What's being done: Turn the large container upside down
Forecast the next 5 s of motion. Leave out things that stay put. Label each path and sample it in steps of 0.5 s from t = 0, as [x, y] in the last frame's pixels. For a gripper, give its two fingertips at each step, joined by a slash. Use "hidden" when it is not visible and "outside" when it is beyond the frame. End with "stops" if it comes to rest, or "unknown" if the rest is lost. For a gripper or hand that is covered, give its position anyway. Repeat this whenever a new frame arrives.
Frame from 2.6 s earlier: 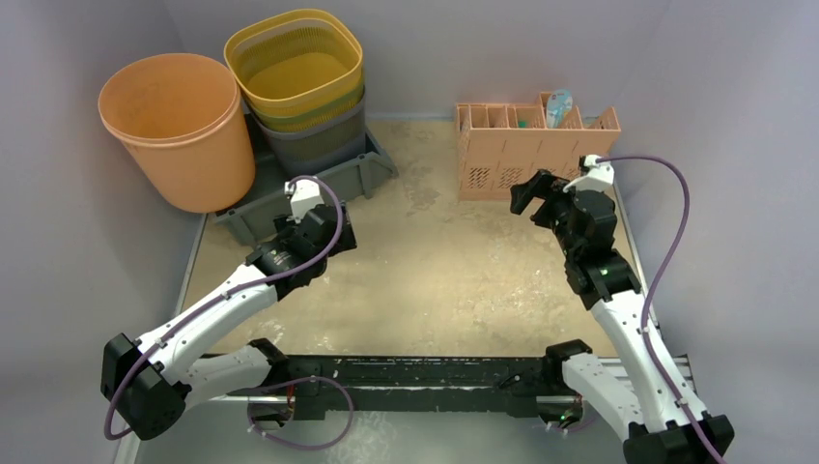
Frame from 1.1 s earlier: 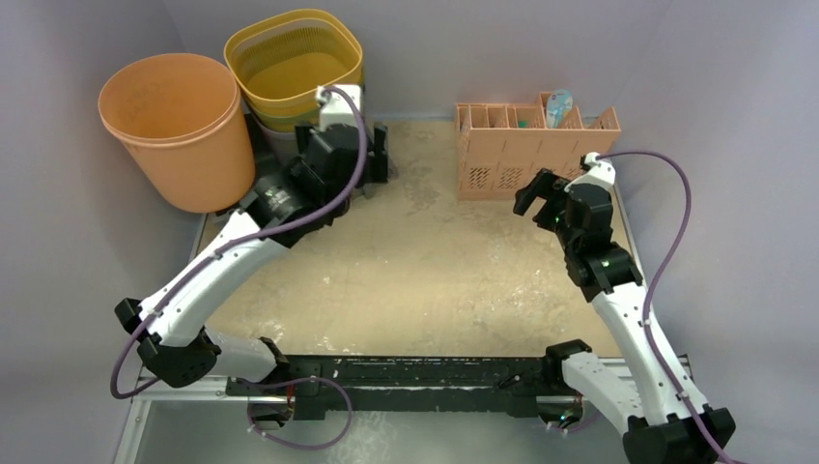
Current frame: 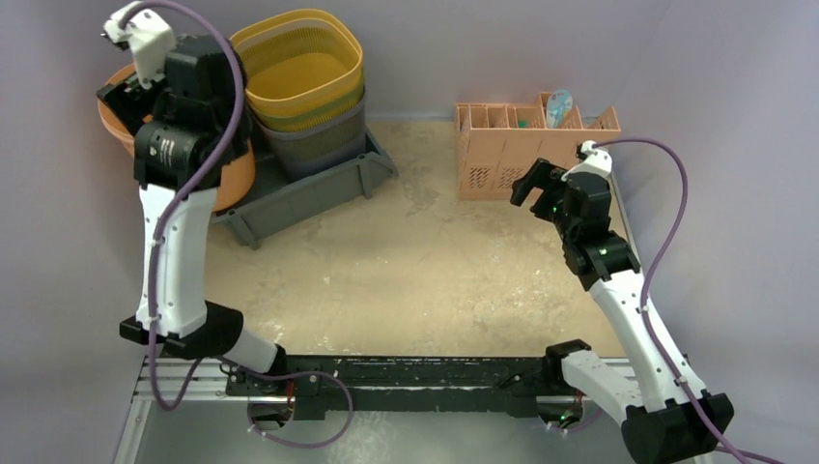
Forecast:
large orange bucket: [180, 131] [180, 131] [182, 127] [189, 133] [224, 132] [265, 131] [345, 160] [426, 232] [454, 253] stops
left gripper: [100, 92]/[156, 77] [60, 120]/[113, 102] [82, 133]/[109, 115] [117, 128]/[127, 123] [150, 144]/[159, 140] [188, 162]/[197, 159] [276, 145]/[286, 141] [377, 194]/[384, 190] [401, 226]/[409, 225] [440, 220]/[461, 236] [480, 220]/[511, 252]
right gripper: [513, 203]/[535, 215] [508, 201]/[530, 212] [503, 201]/[526, 211] [500, 201]/[523, 211] [515, 189]/[540, 199] [533, 174]/[559, 185] [606, 182]/[634, 201] [571, 169]/[598, 183] [566, 176]/[591, 190] [566, 173]/[589, 185] [568, 168]/[591, 179]

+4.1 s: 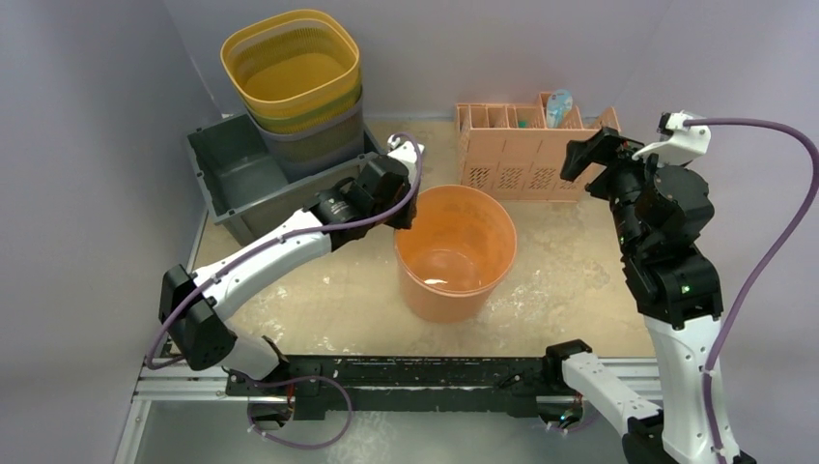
large orange bucket: [454, 253] [451, 252] [449, 251] [446, 250] [450, 240] [474, 235] [480, 258] [471, 253] [469, 246] [469, 239] [474, 234]
left gripper: [402, 226]/[411, 224] [449, 218]/[473, 239] [482, 227]/[510, 257] [486, 241]/[503, 259] [484, 234]/[494, 239] [475, 221]/[484, 216] [451, 232]/[466, 228] [426, 233]/[449, 230] [422, 234]/[438, 230] stops
right gripper: [564, 178]/[589, 191] [566, 172]/[589, 184] [570, 168]/[593, 179] [575, 168]/[598, 180] [582, 169]/[605, 182] [593, 171]/[618, 187] [579, 187]/[603, 202] [550, 212]/[575, 227] [529, 220]/[557, 237] [509, 228]/[540, 246] [508, 220]/[540, 240]

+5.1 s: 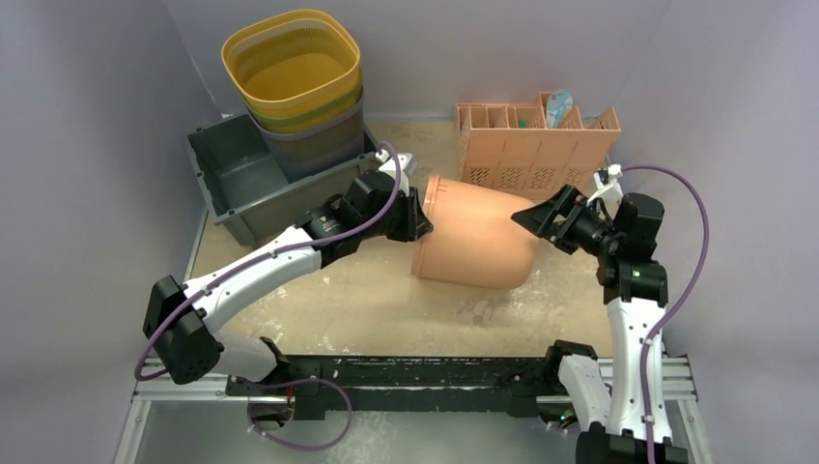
large orange bucket: [475, 233] [473, 234] [471, 235] [470, 235] [472, 230] [474, 225] [489, 225] [515, 248] [541, 272] [582, 277] [588, 275]
left gripper: [425, 232]/[434, 228] [421, 228]/[433, 224] [418, 225]/[433, 219] [415, 221]/[432, 214] [417, 210]/[430, 204] [420, 200]/[429, 193] [426, 201]/[435, 196] [445, 239]/[454, 235] [480, 274]/[488, 270] [472, 249]/[487, 243] [358, 204]/[394, 198]
right gripper: [511, 217]/[541, 237] [511, 222]/[541, 242] [511, 227]/[540, 246] [511, 232]/[540, 250] [511, 228]/[541, 248] [512, 224]/[543, 246] [520, 206]/[549, 232] [519, 201]/[550, 229] [520, 201]/[550, 229] [534, 199]/[557, 225] [485, 231]/[503, 246]

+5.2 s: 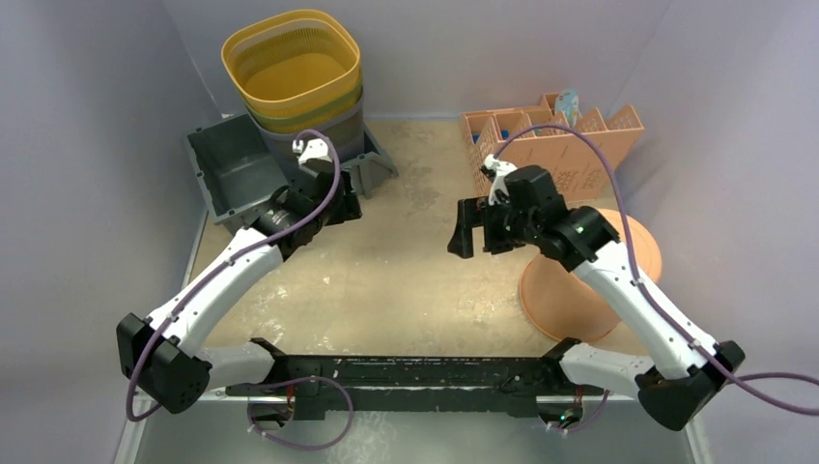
large orange bucket: [590, 274] [590, 276] [612, 277] [621, 278] [623, 279] stops
yellow ribbed basket: [296, 86] [296, 86] [296, 86] [296, 86] [296, 86] [296, 86] [296, 86] [291, 88] [271, 98] [257, 101] [234, 75]
olive green basket: [301, 105] [301, 105] [301, 105] [301, 105] [301, 105] [301, 105] [301, 105] [297, 107] [278, 116] [279, 130] [281, 128]
grey basket: [306, 126] [306, 126] [306, 126] [306, 126] [306, 126] [306, 126] [306, 126] [302, 127] [286, 135] [289, 148] [290, 146]
dark grey crate: [287, 167] [287, 167] [287, 167] [287, 167] [287, 167] [287, 167] [287, 167] [287, 167] [287, 171] [302, 180] [296, 181]
left gripper: [307, 187]/[353, 182] [284, 149]/[335, 139] [272, 94]/[330, 83] [295, 60]/[353, 54] [317, 53]/[371, 51] [303, 51]/[350, 49] [308, 51]/[347, 47] [320, 61]/[339, 57] [316, 74]/[327, 73] [302, 71]/[312, 71] [278, 41]/[290, 40]
right gripper: [450, 249]/[466, 258] [481, 269]/[504, 272] [504, 247]/[525, 253] [515, 239]/[536, 247] [520, 239]/[541, 248] [524, 237]/[545, 247] [514, 224]/[535, 233] [511, 222]/[532, 231] [511, 219]/[532, 228] [496, 193]/[524, 207] [394, 117]/[420, 137]

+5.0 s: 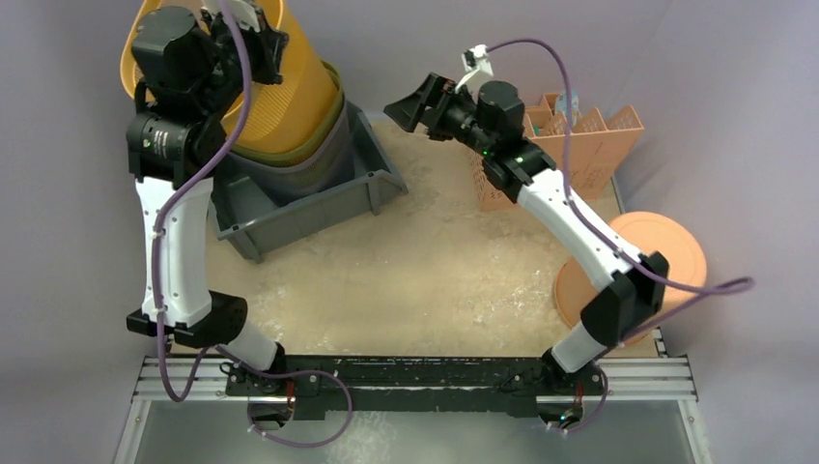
yellow ribbed basket: [232, 73] [243, 63] [330, 74] [387, 168] [452, 260] [465, 279] [481, 290] [481, 290] [481, 290] [481, 289] [468, 279]
left gripper: [276, 38]/[288, 37] [221, 18]/[232, 13] [268, 30]/[278, 22] [349, 134]/[358, 128] [419, 208]/[428, 202] [417, 236]/[430, 229] [407, 246]/[426, 238] [404, 242]/[424, 234] [410, 261]/[434, 257] [409, 272]/[423, 269] [394, 260]/[402, 257]
right gripper: [385, 110]/[411, 131] [395, 117]/[424, 141] [537, 166]/[567, 221] [526, 188]/[545, 226] [517, 203]/[534, 233] [512, 227]/[534, 247] [508, 250]/[535, 261] [515, 256]/[540, 266] [517, 254]/[540, 264] [514, 249]/[538, 259] [513, 250]/[536, 258]

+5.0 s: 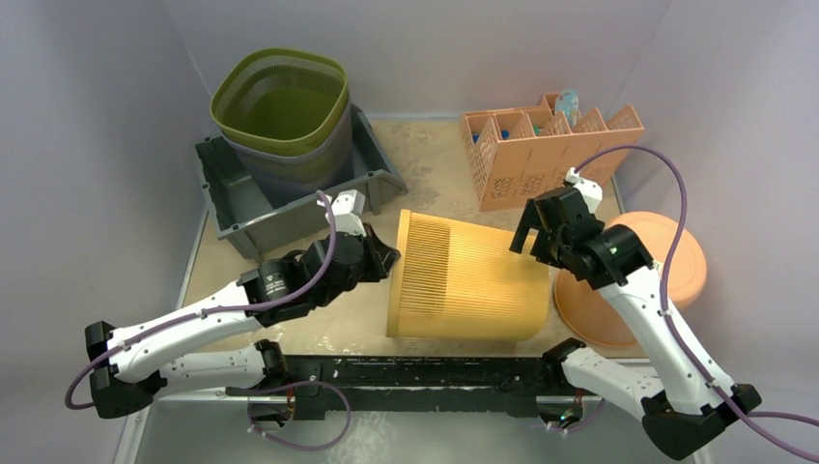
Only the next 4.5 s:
yellow ribbed basket: [467, 278] [462, 277] [451, 274] [440, 275] [432, 274] [434, 272] [457, 273] [456, 273] [448, 270] [435, 265]
left gripper: [393, 259]/[401, 255] [373, 246]/[380, 242] [370, 228]/[378, 225] [380, 239]/[389, 234] [366, 247]/[375, 242] [363, 248]/[372, 244] [376, 246]/[385, 242] [381, 245]/[391, 240] [378, 244]/[386, 239] [367, 229]/[376, 224]
right gripper: [513, 250]/[536, 258] [504, 256]/[531, 268] [492, 253]/[520, 265] [482, 251]/[514, 264] [478, 249]/[515, 265] [478, 228]/[508, 250] [494, 229]/[516, 245] [503, 262]/[533, 275] [493, 259]/[525, 275] [485, 249]/[513, 269]

